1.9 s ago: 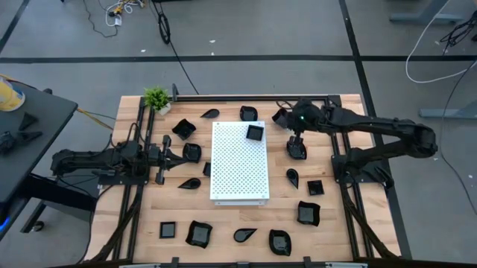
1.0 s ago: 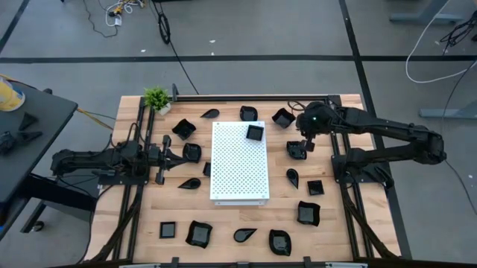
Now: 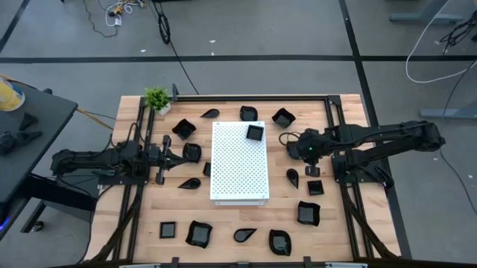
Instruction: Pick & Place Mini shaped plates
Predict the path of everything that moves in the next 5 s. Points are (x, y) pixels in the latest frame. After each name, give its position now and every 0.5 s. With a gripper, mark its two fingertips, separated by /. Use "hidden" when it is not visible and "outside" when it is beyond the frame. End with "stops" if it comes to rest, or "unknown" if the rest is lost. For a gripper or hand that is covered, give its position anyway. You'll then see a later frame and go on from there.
robot's right gripper: (299, 159)/(299, 156) (295, 139)/(298, 134) (294, 123)/(303, 117) (291, 118)/(298, 111) (290, 116)/(296, 109) (287, 117)/(293, 111) (286, 116)/(290, 112) (287, 115)/(288, 114) (288, 114)/(288, 114) (288, 112)/(288, 111) (289, 109)/(289, 109)

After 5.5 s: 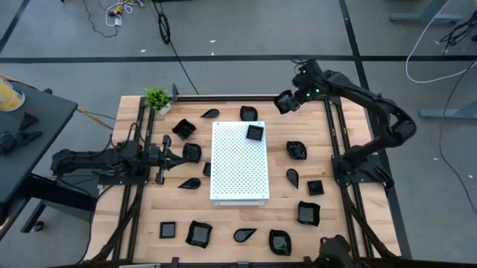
black wavy square dish: (285, 102) (277, 88) (261, 94) (240, 117) (235, 122) (230, 127) (224, 132) stops
robot's right gripper: (293, 98)/(293, 98) (286, 84)/(286, 84) (270, 91)/(270, 91) (250, 115)/(250, 115) (235, 131)/(235, 131) (235, 131)/(235, 131) (234, 134)/(234, 134) (237, 134)/(237, 134) (236, 134)/(236, 134) (235, 135)/(237, 135) (237, 131)/(240, 131)

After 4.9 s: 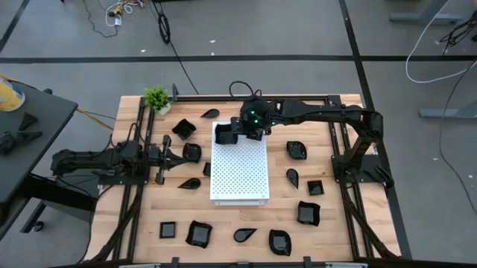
robot's right gripper: (235, 132)/(238, 133) (244, 129)/(247, 128) (266, 132)/(269, 130) (292, 143)/(294, 140) (303, 159)/(305, 157) (303, 165)/(306, 163) (300, 176)/(303, 175) (295, 165)/(298, 164) (304, 150)/(307, 149) (302, 145)/(308, 142) (300, 144)/(307, 141)

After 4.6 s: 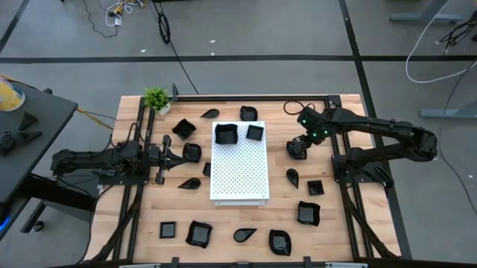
black leaf-shaped dish: (297, 150) (297, 150) (297, 150) (297, 150) (297, 150) (296, 150) (294, 148) (292, 142) (279, 141) (255, 160) (233, 176)
robot's right gripper: (301, 145)/(307, 142) (299, 145)/(306, 141) (298, 146)/(305, 143) (299, 148)/(305, 144) (300, 146)/(303, 145) (301, 146)/(301, 146) (299, 143)/(299, 143) (300, 140)/(300, 140) (289, 133)/(289, 133) (260, 154)/(260, 154) (235, 169)/(235, 169)

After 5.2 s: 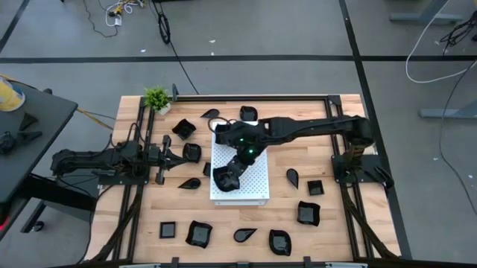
robot's right gripper: (232, 171)/(232, 171) (235, 170)/(235, 170) (235, 167)/(235, 167) (236, 166)/(236, 166) (236, 166)/(236, 166) (236, 167)/(237, 166) (235, 167)/(237, 166) (235, 167)/(238, 165) (236, 166)/(239, 163) (242, 174)/(245, 171) (264, 171)/(267, 168)

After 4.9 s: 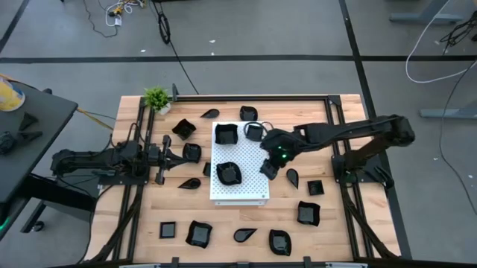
robot's right gripper: (260, 172)/(263, 168) (273, 176)/(275, 172) (281, 176)/(283, 173) (283, 161)/(283, 157) (289, 171)/(291, 167) (288, 176)/(289, 172) (283, 181)/(284, 177) (285, 188)/(286, 184) (287, 199)/(287, 194) (291, 193)/(292, 188) (292, 176)/(293, 171)

